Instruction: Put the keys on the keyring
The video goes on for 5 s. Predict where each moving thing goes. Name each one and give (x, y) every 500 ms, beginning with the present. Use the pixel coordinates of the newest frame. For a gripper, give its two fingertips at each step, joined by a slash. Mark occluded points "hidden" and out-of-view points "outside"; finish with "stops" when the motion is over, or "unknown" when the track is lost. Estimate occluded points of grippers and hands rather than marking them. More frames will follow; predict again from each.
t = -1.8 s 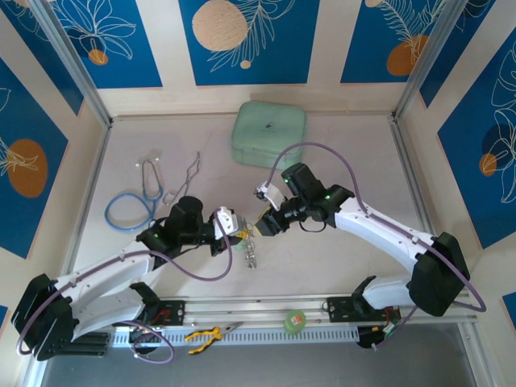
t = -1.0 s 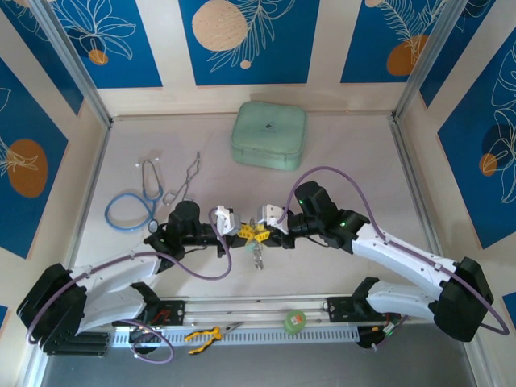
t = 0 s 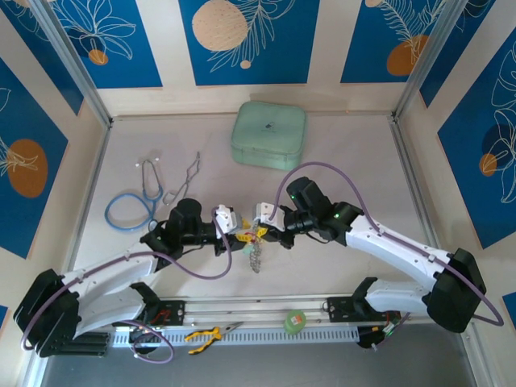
robot's left gripper: (249, 227)/(252, 237) (249, 230)/(250, 237) (251, 234)/(251, 234) (253, 232)/(253, 232) (253, 232)/(253, 232) (252, 227)/(253, 236) (255, 233)/(255, 237) stops

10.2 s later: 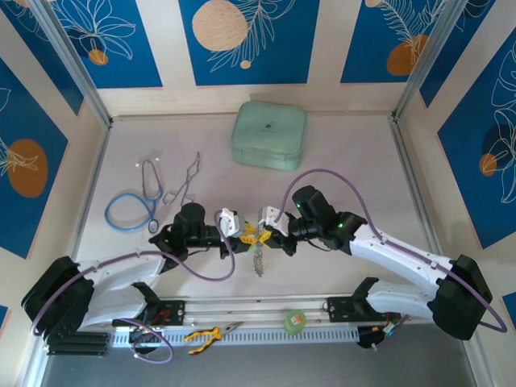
robot's right gripper: (261, 239)/(261, 239) (259, 241)/(259, 240) (264, 243)/(266, 235) (264, 241)/(264, 239) (261, 242)/(261, 240) (262, 242)/(263, 234) (261, 240)/(261, 238) (267, 249)/(269, 239) (258, 249)/(261, 239) (259, 244)/(259, 243) (262, 241)/(262, 240)

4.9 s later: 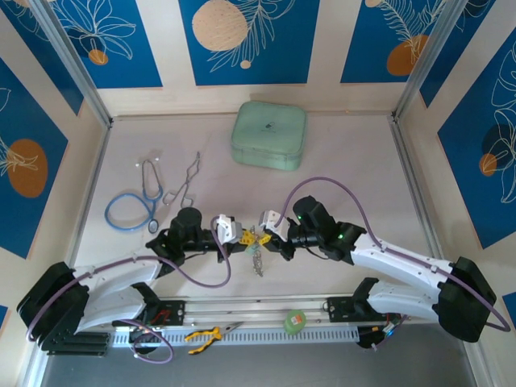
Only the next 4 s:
large metal keyring with tags: (256, 251) (257, 244) (205, 244) (233, 245) (256, 247) stops
key with red tag: (252, 239) (252, 237) (210, 239) (226, 234) (239, 229) stops
robot's left gripper: (254, 240)/(254, 240) (232, 210)/(246, 238) (163, 184)/(197, 197) (175, 184)/(208, 196) (175, 188)/(207, 197) (152, 188)/(183, 190) (144, 196)/(173, 195) (152, 186)/(180, 187) (151, 184)/(179, 185)
robot's right gripper: (261, 240)/(262, 239) (259, 233)/(259, 232) (213, 234)/(213, 233) (259, 237)/(259, 236) (303, 237)/(305, 227) (323, 196)/(334, 192) (324, 187)/(335, 184) (326, 184)/(337, 181) (327, 182)/(339, 180)

